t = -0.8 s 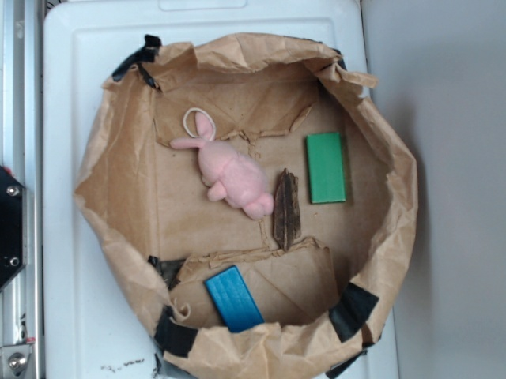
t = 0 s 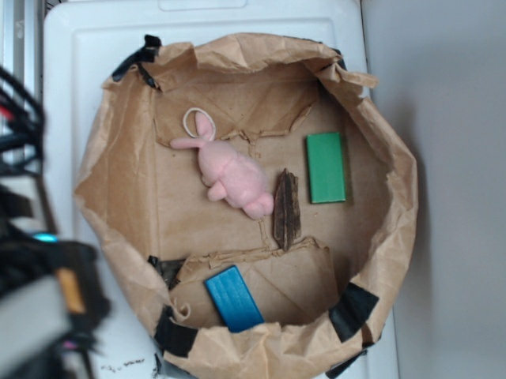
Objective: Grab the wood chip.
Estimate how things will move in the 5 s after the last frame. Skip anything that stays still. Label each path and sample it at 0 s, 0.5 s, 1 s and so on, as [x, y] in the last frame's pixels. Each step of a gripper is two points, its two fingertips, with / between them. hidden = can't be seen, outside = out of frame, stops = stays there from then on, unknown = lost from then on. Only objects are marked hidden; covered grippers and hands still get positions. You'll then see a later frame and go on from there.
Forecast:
black robot gripper: [8, 284]/[55, 347] [67, 273]/[129, 332] [127, 262]/[202, 316] [179, 250]/[265, 301] [204, 239]/[285, 284] [228, 227]/[304, 268] [240, 210]/[308, 245] [252, 191]/[311, 222] [262, 198]/[324, 229] [265, 205]/[328, 233] [269, 210]/[326, 235]

